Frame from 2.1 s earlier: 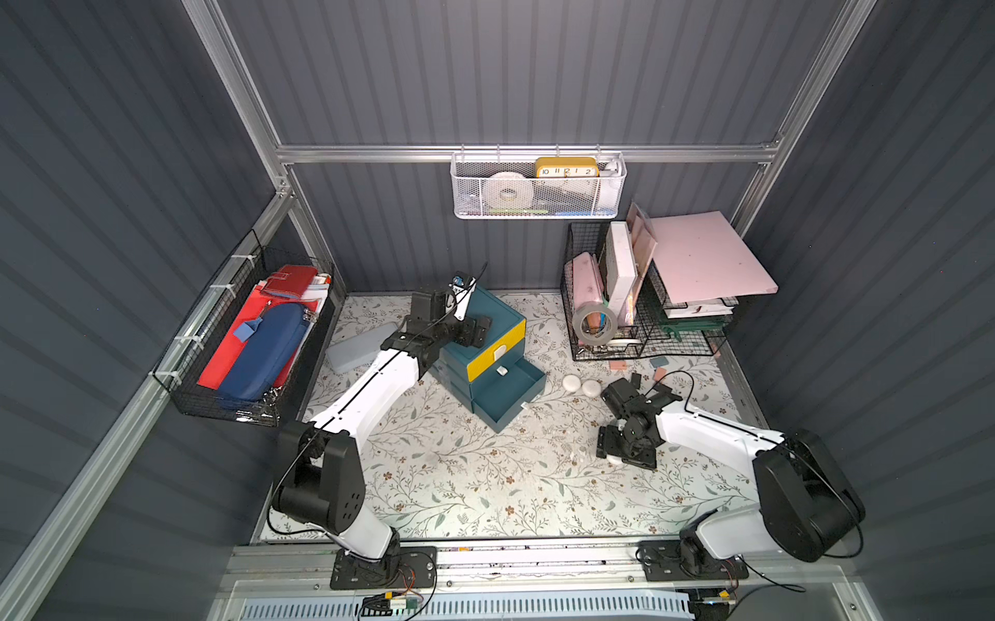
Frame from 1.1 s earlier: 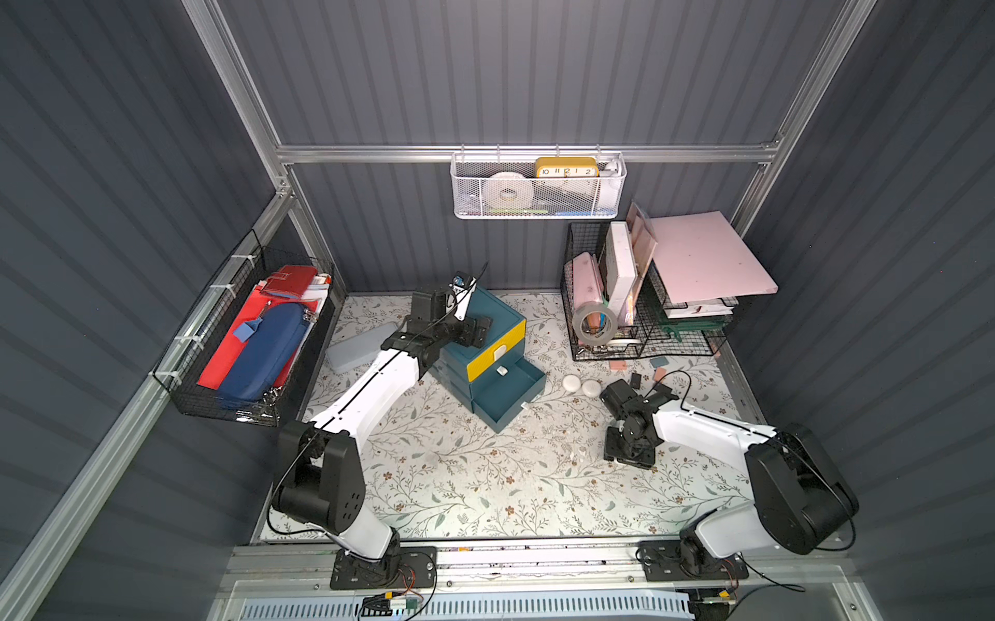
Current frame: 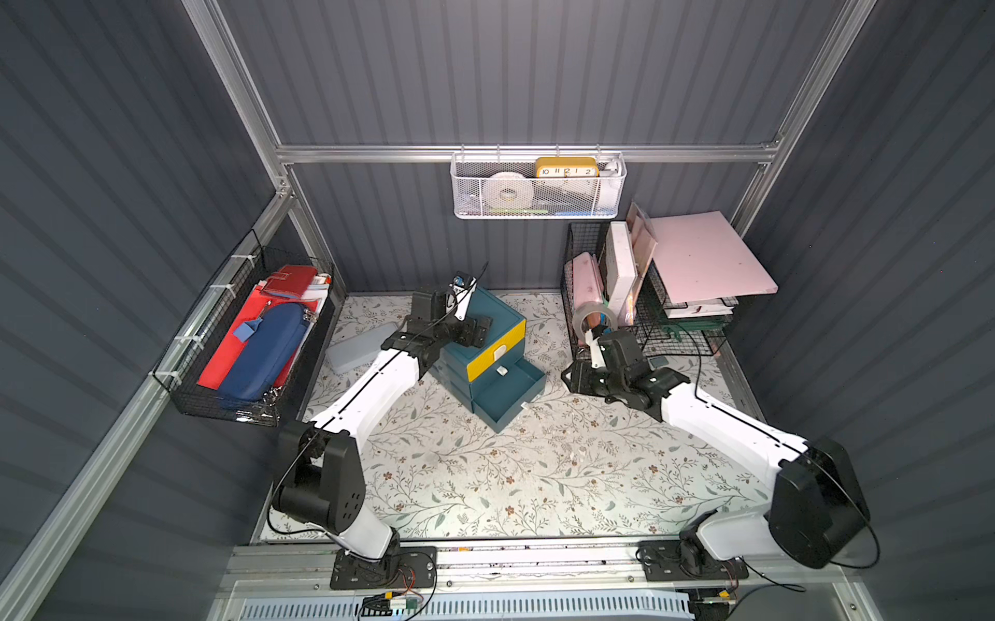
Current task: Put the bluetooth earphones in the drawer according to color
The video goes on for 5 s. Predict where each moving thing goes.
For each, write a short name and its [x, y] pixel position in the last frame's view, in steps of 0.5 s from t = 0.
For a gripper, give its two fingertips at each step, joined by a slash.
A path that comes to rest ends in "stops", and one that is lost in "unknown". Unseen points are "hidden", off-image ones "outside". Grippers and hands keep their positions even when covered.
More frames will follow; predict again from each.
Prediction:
white round earphone case: hidden [525, 365] [513, 374] [512, 383] [507, 391] [515, 394] stops
right gripper: [563, 376]/[571, 391] [521, 357]/[524, 374] [510, 366]/[513, 382] [513, 363]/[515, 387] [519, 357]/[521, 383] [560, 346]/[561, 369] [581, 364]/[595, 382] [581, 383]/[613, 394] [578, 387]/[609, 394] stops

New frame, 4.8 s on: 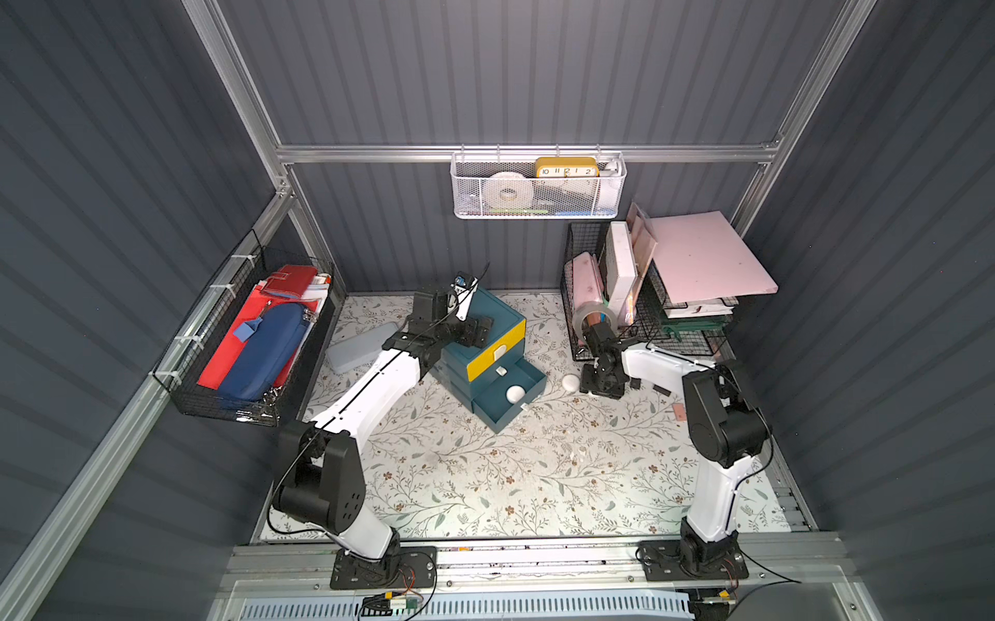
white round earphone case: [591, 388] hidden hidden hidden hidden hidden hidden [523, 382] stops
right gripper: [581, 388]/[602, 394] [583, 390]/[602, 395] [571, 373]/[583, 384] [541, 364]/[550, 381] [523, 369]/[533, 387] [516, 374]/[526, 390] [515, 372]/[524, 390] [529, 359]/[534, 382] [550, 356]/[558, 376] [558, 379]/[586, 384] [557, 385]/[588, 388]

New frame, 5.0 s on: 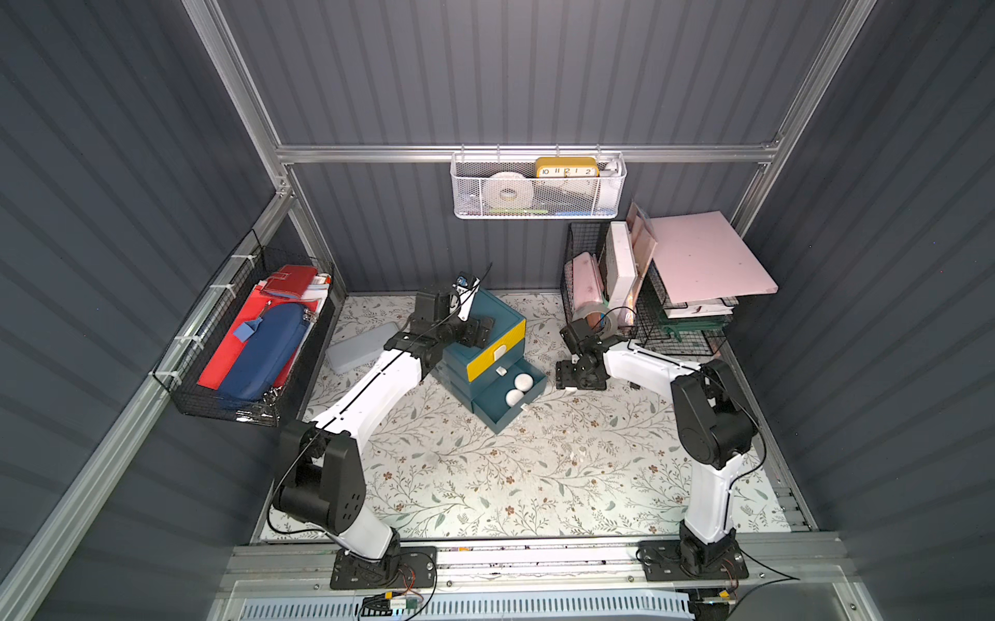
white round earphone case: [571, 383] [571, 383] [571, 383] [571, 383] hidden hidden hidden hidden hidden [507, 387] [507, 387]
right gripper: [557, 385]/[588, 388] [555, 387]/[586, 390] [559, 387]/[581, 388] [560, 387]/[580, 388] [558, 365]/[566, 377] [538, 359]/[543, 374] [517, 371]/[524, 386] [510, 370]/[517, 385] [505, 373]/[514, 389] [504, 372]/[514, 391] [515, 366]/[522, 389]

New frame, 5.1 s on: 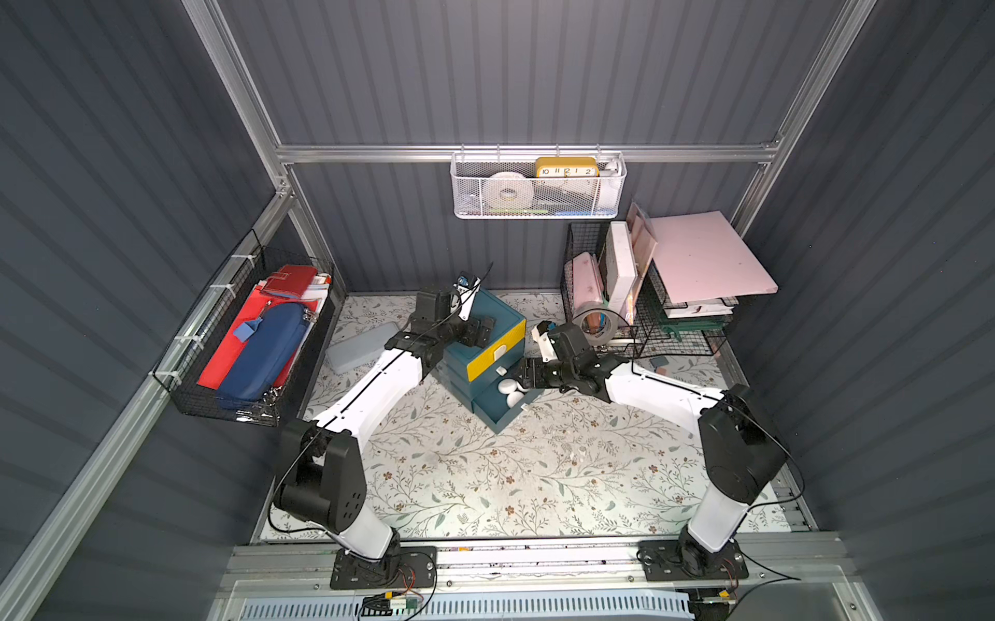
teal drawer: [507, 391] [507, 391] [507, 391] [502, 388] [489, 378] [482, 372] stops
left gripper: [494, 318]/[485, 345] [496, 318]/[487, 345] [496, 318]/[487, 345] [496, 318]/[487, 345] [496, 318]/[487, 345] [496, 318]/[487, 345] [490, 317]/[482, 343] [448, 309]/[445, 332] [412, 331]/[420, 363] [351, 404]/[414, 377] [365, 394]/[423, 377]
right gripper: [518, 365]/[524, 388] [538, 390]/[541, 407] [532, 394]/[536, 407] [524, 394]/[530, 405] [512, 381]/[518, 392] [507, 376]/[513, 386] [511, 371]/[518, 382] [558, 345]/[569, 363] [616, 348]/[622, 373] [631, 371]/[633, 394] [647, 373]/[645, 394]

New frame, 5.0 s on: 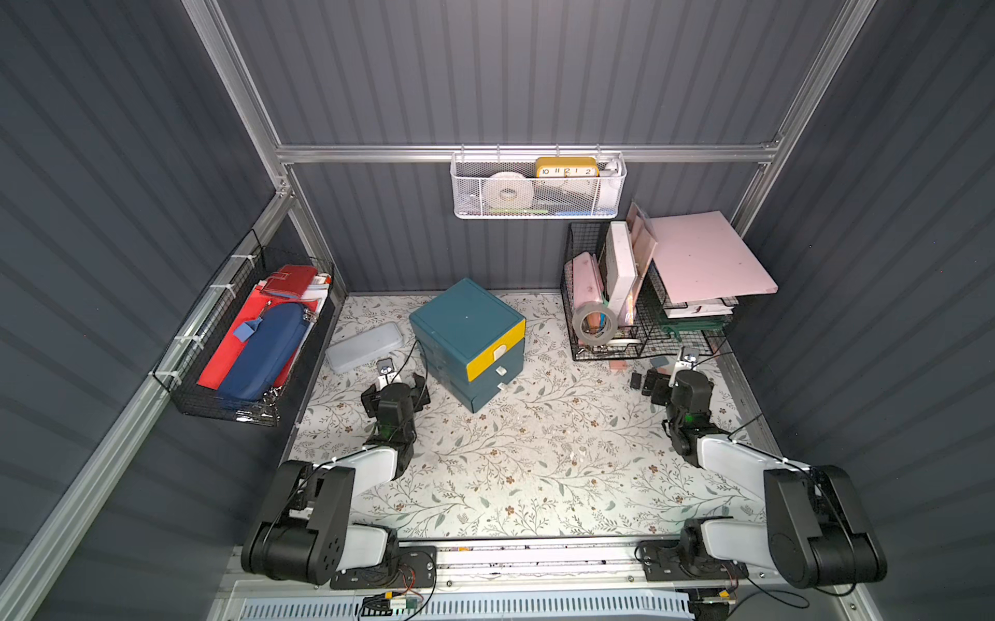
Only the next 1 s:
left gripper: [365, 394]/[423, 377] [353, 381]/[408, 362] [359, 377]/[412, 359]

